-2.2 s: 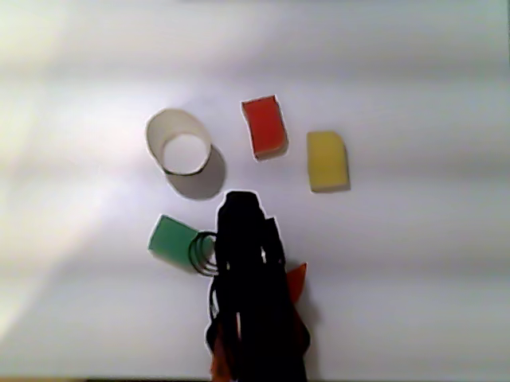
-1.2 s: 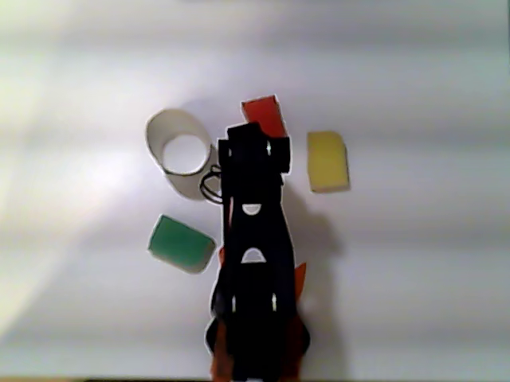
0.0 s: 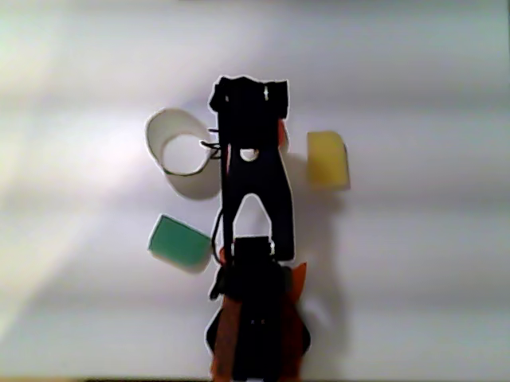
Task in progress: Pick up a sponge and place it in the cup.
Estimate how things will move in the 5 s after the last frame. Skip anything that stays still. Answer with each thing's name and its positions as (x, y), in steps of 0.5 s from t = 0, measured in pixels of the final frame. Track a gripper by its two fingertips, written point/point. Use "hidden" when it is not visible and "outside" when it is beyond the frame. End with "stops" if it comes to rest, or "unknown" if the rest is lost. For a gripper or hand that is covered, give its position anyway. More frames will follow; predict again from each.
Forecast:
black robot gripper: (245, 119)/(253, 116) (244, 111)/(257, 107) (228, 138)/(273, 126) (237, 154)/(281, 142) (242, 134)/(289, 122) (249, 138)/(296, 127) (248, 151)/(293, 142) (248, 151)/(294, 144) (250, 148)/(296, 142) (252, 145)/(298, 139) (255, 131)/(273, 127)

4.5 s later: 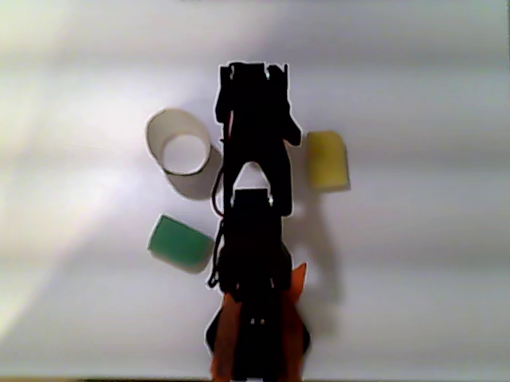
black robot gripper: (252, 145)/(298, 139) (255, 131)/(273, 127) (249, 108)/(266, 105) (245, 83)/(263, 79) (208, 96)/(224, 88) (185, 112)/(201, 100) (182, 113)/(206, 98) (186, 108)/(204, 98) (216, 122)/(224, 119) (240, 145)/(247, 144) (250, 172)/(256, 172)

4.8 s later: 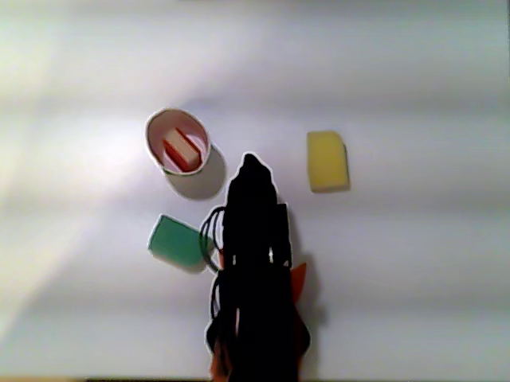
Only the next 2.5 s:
black robot gripper: (247, 156)/(253, 156) (253, 196)/(260, 196) (254, 202)/(261, 202) (255, 208)/(261, 208) stops

